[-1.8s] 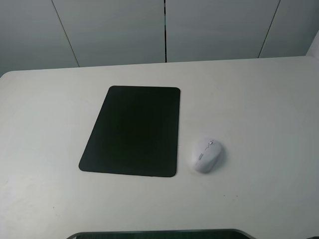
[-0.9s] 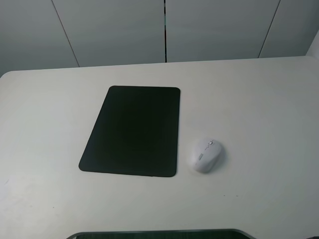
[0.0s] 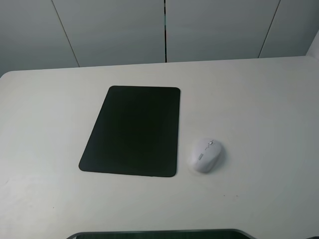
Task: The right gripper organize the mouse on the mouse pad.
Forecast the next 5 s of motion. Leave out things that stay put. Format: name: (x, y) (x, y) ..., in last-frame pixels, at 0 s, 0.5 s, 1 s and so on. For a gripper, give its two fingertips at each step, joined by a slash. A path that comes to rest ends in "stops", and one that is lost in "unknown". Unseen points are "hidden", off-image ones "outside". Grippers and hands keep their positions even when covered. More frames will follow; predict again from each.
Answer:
right gripper: outside outside outside (283, 81)/(312, 93) (227, 103)/(272, 116) (196, 121)/(239, 138) (186, 137)/(228, 154) (186, 146)/(229, 161) (186, 149)/(229, 160) stops

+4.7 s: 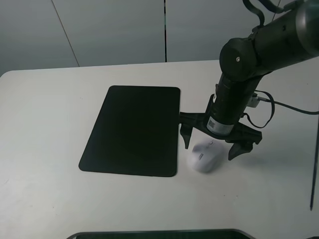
white computer mouse: (207, 156) (207, 156) (207, 156) (206, 156) (205, 155) (205, 154) (206, 149) (199, 125) (185, 107) (162, 104) (149, 109)
right gripper: (186, 149)/(229, 160) (185, 151)/(227, 162) (183, 153)/(224, 165) (184, 154)/(222, 164) (189, 156)/(219, 163) (190, 158)/(217, 163) (191, 153)/(218, 157) (185, 132)/(212, 130) (173, 117)/(197, 108) (152, 115)/(173, 102) (141, 120)/(160, 105)

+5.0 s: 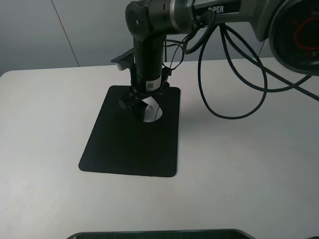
white computer mouse: (149, 109) (150, 112) (150, 117) (149, 117) stops
right gripper: (141, 120)/(160, 105) (144, 124)/(162, 108) (145, 128)/(162, 113) (143, 128)/(161, 113) (142, 128)/(162, 111) (138, 127)/(164, 106) (138, 92)/(167, 67) (155, 58)/(189, 30) (221, 72)/(265, 43) outside outside

